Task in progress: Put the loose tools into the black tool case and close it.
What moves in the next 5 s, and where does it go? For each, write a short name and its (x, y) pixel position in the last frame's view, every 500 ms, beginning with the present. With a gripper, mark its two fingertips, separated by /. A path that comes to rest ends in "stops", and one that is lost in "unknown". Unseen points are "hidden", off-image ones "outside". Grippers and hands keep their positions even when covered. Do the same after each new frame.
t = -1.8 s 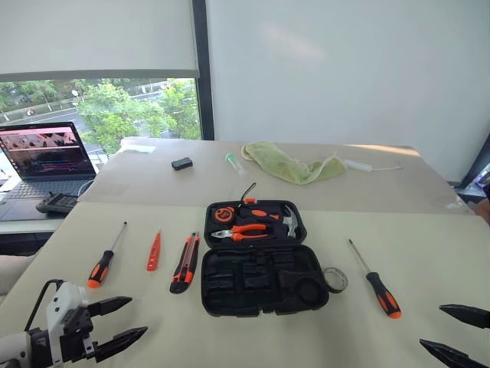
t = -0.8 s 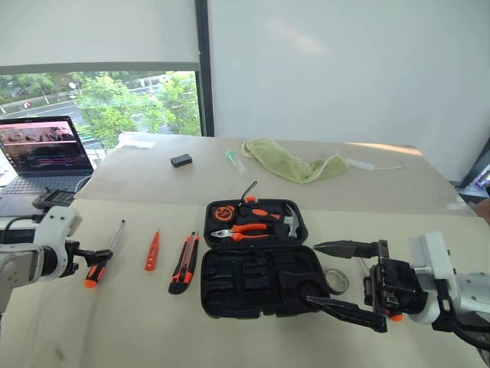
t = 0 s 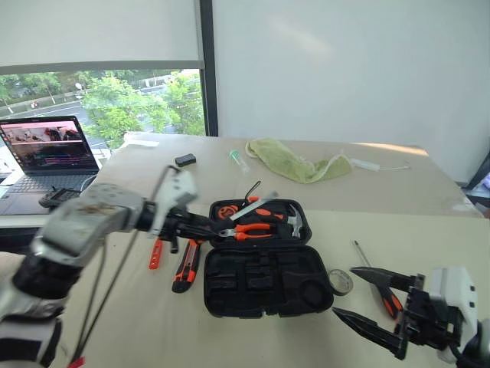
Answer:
black and orange screwdriver: (224, 223) (243, 257) (244, 252) (245, 253) (248, 256) (246, 256) (242, 255) (238, 255) stops
black and orange screwdriver: (384, 287) (381, 285) (383, 286) (386, 288) (387, 291) (386, 290) (367, 278) (325, 257) (289, 253) (278, 262) (277, 263)
left gripper: (217, 225)/(217, 235) (234, 255)/(232, 265) (237, 252)/(240, 268) (251, 246)/(249, 258) (259, 249)/(256, 256) (252, 249)/(251, 263) (238, 250)/(239, 282) (215, 249)/(225, 282) (186, 258)/(199, 292) (171, 266)/(183, 302) (175, 268)/(186, 304)
right gripper: (350, 269)/(332, 308) (395, 290)/(370, 327) (390, 287)/(362, 325) (386, 286)/(358, 323) (387, 282)/(357, 317) (398, 284)/(366, 308) (387, 275)/(362, 286) (338, 255)/(328, 266) (299, 249)/(299, 261) (288, 255)/(289, 268) (285, 251)/(285, 268)

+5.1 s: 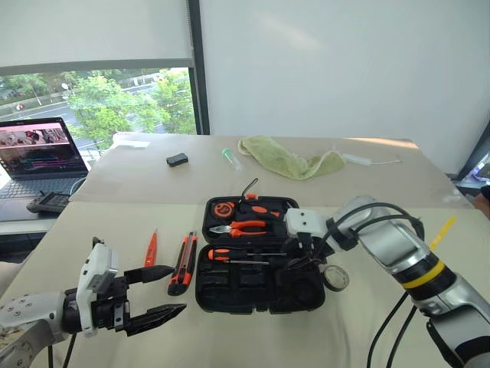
orange voltage tester pen: (151, 251) (149, 251) (149, 252) (148, 253) (149, 252) (190, 250) (231, 248) (237, 269) stops
left gripper: (175, 269)/(187, 305) (175, 271)/(188, 306) (158, 252)/(179, 275) (144, 246)/(174, 253) (147, 252)/(185, 251) (183, 250)/(201, 254) (219, 247)/(218, 257) (226, 258)/(229, 268) (230, 250)/(231, 262) (235, 248)/(239, 257) (238, 260)/(242, 266)
right gripper: (284, 250)/(285, 268) (265, 252)/(263, 258) (258, 251)/(254, 257) (271, 238)/(265, 260) (296, 241)/(288, 281) (307, 246)/(299, 288) (318, 251)/(309, 295) (332, 259)/(321, 303) (339, 263)/(327, 307) (343, 265)/(329, 309) (343, 265)/(330, 309)

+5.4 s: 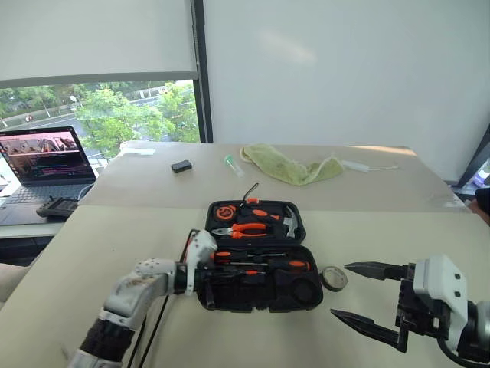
orange and black utility knife: (184, 265) (186, 265) (187, 267) (189, 264) (192, 263) (192, 263) (191, 263) (190, 264) (190, 263) (190, 263) (197, 266)
left gripper: (240, 270)/(243, 274) (235, 269)/(236, 276) (236, 269)/(238, 274) (235, 265)/(236, 269) (235, 267)/(237, 273) (238, 267)/(240, 272) (241, 265)/(243, 270) (245, 263)/(245, 268) (222, 267)/(228, 274) (192, 273)/(208, 281) (181, 278)/(199, 288)
right gripper: (344, 266)/(330, 310) (342, 265)/(328, 309) (341, 265)/(327, 309) (339, 265)/(326, 309) (338, 265)/(326, 309) (338, 266)/(326, 310) (338, 267)/(326, 312) (338, 269)/(325, 314) (336, 266)/(324, 310) stops

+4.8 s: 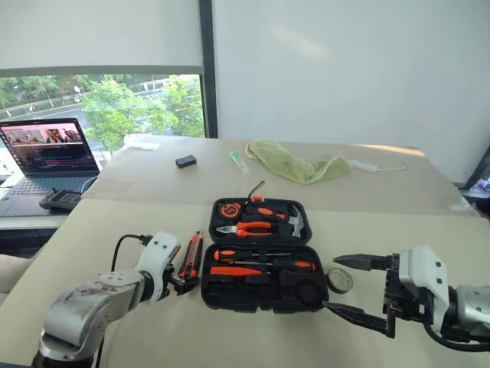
orange and black utility knife: (191, 263) (215, 276) (244, 294) (252, 288) (252, 292) (253, 295) (253, 296) (250, 296) (248, 295) stops
roll of electrical tape: (339, 281) (340, 281) (340, 281) (342, 281) (343, 281) (343, 282) (342, 283) (339, 281) (339, 278) (337, 270) (325, 266)
left gripper: (175, 276)/(195, 285) (195, 281)/(207, 295) (218, 286)/(221, 307) (224, 279)/(227, 296) (236, 266)/(237, 290) (244, 265)/(244, 286) (245, 278)/(245, 289) (239, 270)/(239, 290) (238, 254)/(240, 296) (234, 264)/(240, 313) (226, 264)/(235, 310)
right gripper: (332, 260)/(322, 303) (348, 269)/(337, 314) (367, 281)/(355, 328) (377, 283)/(367, 331) (374, 281)/(365, 329) (370, 281)/(359, 327) (366, 282)/(353, 326) (361, 278)/(345, 312) (352, 274)/(339, 296) (333, 270)/(326, 282) (320, 261)/(312, 272)

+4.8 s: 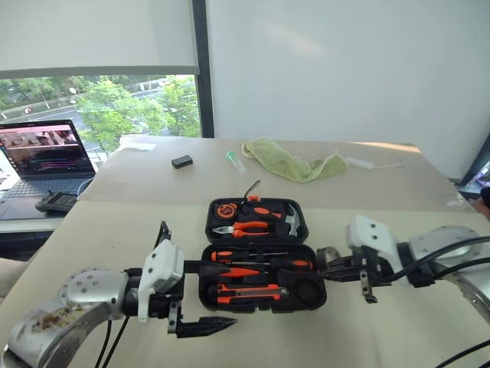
black and orange screwdriver: (239, 255) (240, 255) (241, 255) (240, 256) (237, 256) (237, 251) (239, 232) (240, 247) hidden hidden hidden
black and orange screwdriver: (279, 265) (280, 265) (281, 265) (281, 265) (279, 265) (277, 261) (276, 243) (279, 256) hidden hidden hidden
orange voltage tester pen: (235, 272) (236, 272) (236, 272) (236, 273) (233, 274) (233, 268) (233, 246) (235, 261) (217, 280) hidden hidden
orange and black utility knife: (246, 294) (246, 294) (247, 294) (247, 294) (245, 295) (244, 288) (243, 267) (245, 282) (222, 306) hidden hidden
roll of electrical tape: (328, 261) (320, 274) (312, 286) (309, 291) (306, 291) (305, 286) (301, 270) (305, 284) (283, 327) hidden hidden
black tool case: (260, 257) (261, 257) (262, 257) (262, 257) (259, 258) (258, 251) (260, 222) (264, 250) (244, 289) (237, 302) (228, 300)
left gripper: (231, 270)/(237, 320) (219, 255)/(230, 295) (207, 241)/(223, 270) (201, 219)/(216, 231) (208, 217)/(217, 222) (209, 212)/(215, 224) (211, 183)/(210, 190) (204, 219)/(204, 224) (179, 245)/(178, 254) (156, 270)/(160, 278) (175, 258)/(175, 263)
right gripper: (326, 264)/(319, 274) (312, 257)/(300, 269) (297, 251)/(282, 265) (303, 224)/(295, 234) (299, 222)/(293, 225) (303, 219)/(301, 225) (312, 202)/(313, 209) (323, 230)/(321, 235) (340, 272)/(336, 288) (338, 288)/(332, 304) (292, 324)/(289, 330)

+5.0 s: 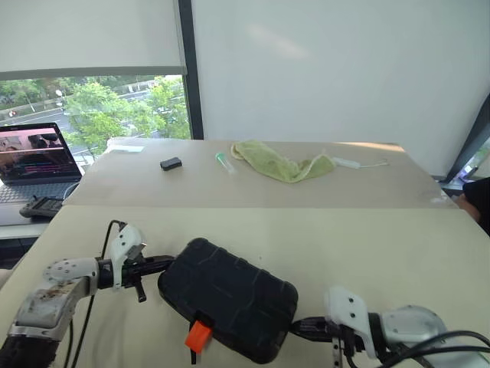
black tool case: (228, 300) (246, 266) (255, 261) (250, 261) (250, 261) (251, 260) (248, 254) stops
left gripper: (175, 258)/(175, 263) (187, 264)/(187, 269) (209, 248)/(210, 258) (232, 258)/(237, 285) (234, 257)/(240, 285) (234, 257)/(242, 284) (235, 248)/(245, 271) stops
right gripper: (292, 324)/(289, 330) (300, 244)/(301, 249) (306, 248)/(302, 254) (283, 280)/(268, 297) (271, 286)/(256, 298) (274, 285)/(268, 290) (296, 260)/(288, 266) (283, 264)/(267, 277) (279, 270)/(262, 279) (278, 272)/(263, 280) (278, 274)/(264, 281)

